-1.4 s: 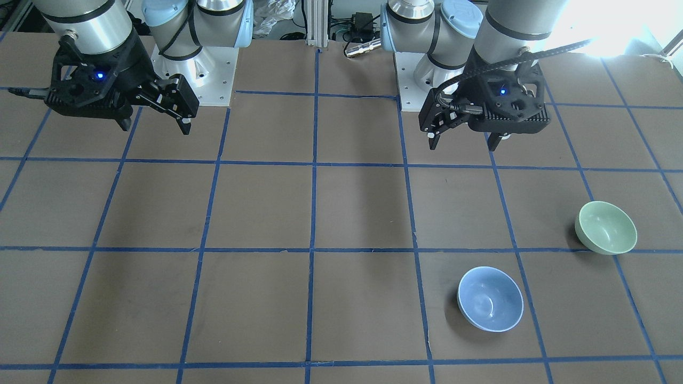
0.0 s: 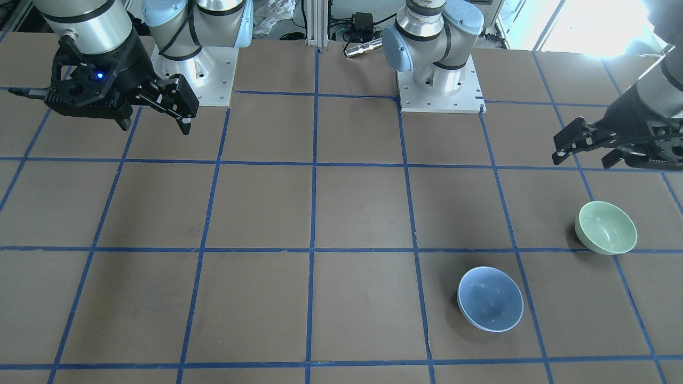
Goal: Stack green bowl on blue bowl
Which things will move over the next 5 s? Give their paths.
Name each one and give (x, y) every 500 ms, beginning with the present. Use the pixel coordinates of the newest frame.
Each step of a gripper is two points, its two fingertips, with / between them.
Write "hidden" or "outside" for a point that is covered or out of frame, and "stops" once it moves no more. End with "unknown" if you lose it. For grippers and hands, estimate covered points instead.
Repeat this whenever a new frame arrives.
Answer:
green bowl: (606, 228) (606, 228) (606, 228) (606, 227) (606, 226) (605, 224) (576, 241) (539, 262) (513, 282) (508, 288) (502, 295)
robot's left gripper: (600, 165)/(555, 161) (638, 184)/(599, 176) (655, 208)/(619, 204) (646, 223)/(613, 220) (625, 228)/(616, 227) (627, 226)/(625, 226) (610, 245)/(609, 244) (547, 268)/(546, 268) (537, 288)/(535, 288) (532, 293)/(530, 293) (529, 293)/(526, 293)

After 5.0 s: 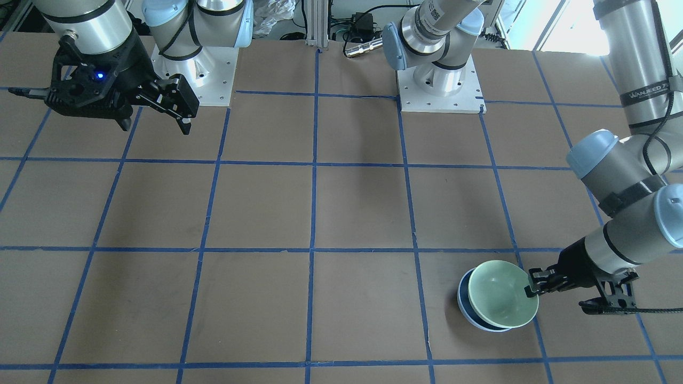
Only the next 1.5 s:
robot's left gripper: (529, 293)/(527, 293) (542, 291)/(516, 291) (529, 253)/(496, 251) (526, 181)/(480, 182)

